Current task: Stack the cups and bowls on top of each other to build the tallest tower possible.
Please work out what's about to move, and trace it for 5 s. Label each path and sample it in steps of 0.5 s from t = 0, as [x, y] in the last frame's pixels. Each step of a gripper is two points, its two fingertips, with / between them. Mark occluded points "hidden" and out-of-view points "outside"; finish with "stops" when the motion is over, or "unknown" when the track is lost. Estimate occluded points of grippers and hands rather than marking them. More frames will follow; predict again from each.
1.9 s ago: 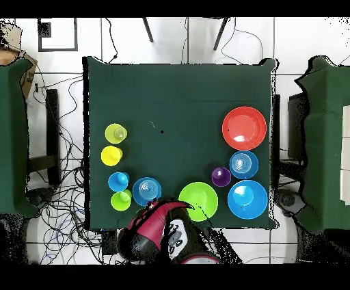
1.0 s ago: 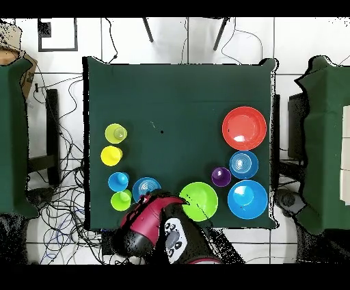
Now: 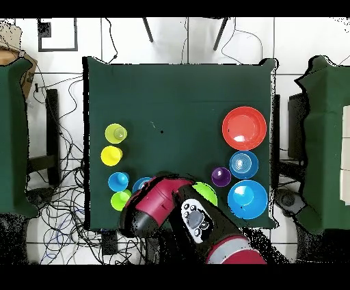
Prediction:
small blue ribbed bowl: [147, 192] [147, 192] [147, 192] [147, 192] [147, 192] [147, 192] [147, 193] [146, 194] [145, 195] [145, 197] [144, 199]
robot gripper: [147, 187]/[160, 190] [148, 183]/[160, 182] [147, 180]/[159, 177] [145, 181]/[157, 175] [146, 184]/[157, 176] [147, 186]/[157, 178] [148, 190]/[157, 181] [148, 191]/[157, 181] [148, 191]/[157, 182] [149, 189]/[155, 184] [150, 188]/[153, 185]

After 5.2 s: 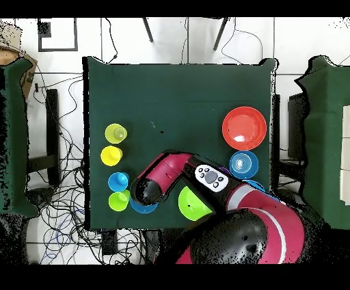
small blue ribbed bowl: [144, 199] [144, 199] [146, 196] [149, 190] [153, 181] [158, 174] [163, 166] [164, 163] stops
robot gripper: [150, 188]/[153, 185] [151, 188]/[154, 185] [153, 186]/[156, 183] [157, 181]/[160, 178] [162, 173]/[165, 170] [167, 165]/[170, 162] [172, 158]/[175, 155] [171, 157]/[176, 152] [167, 160]/[179, 149] stops

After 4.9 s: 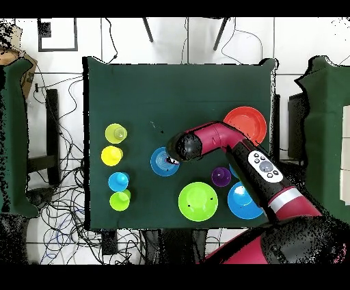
small blue ribbed bowl: [165, 161] [165, 161] [166, 161] [171, 158] stops
robot gripper: [168, 160]/[181, 148] [169, 159]/[182, 148] [172, 157]/[185, 146] [179, 153]/[191, 142] [179, 156]/[192, 145] [182, 163]/[195, 151] [184, 165]/[197, 154] [181, 166]/[194, 155] [184, 167]/[197, 156] [189, 169]/[201, 157] [191, 169]/[204, 158]

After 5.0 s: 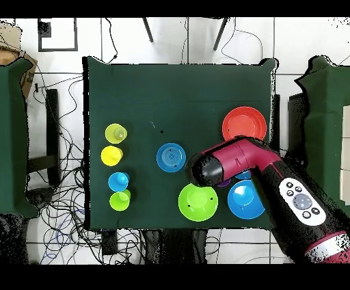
robot gripper: [191, 169]/[204, 158] [185, 165]/[197, 153] [172, 158]/[182, 144] [168, 143]/[178, 130] [167, 141]/[179, 128] [170, 143]/[183, 130] [175, 152]/[187, 139] [180, 155]/[192, 143] [189, 154]/[201, 142] [200, 151]/[211, 139] [198, 149]/[209, 137]

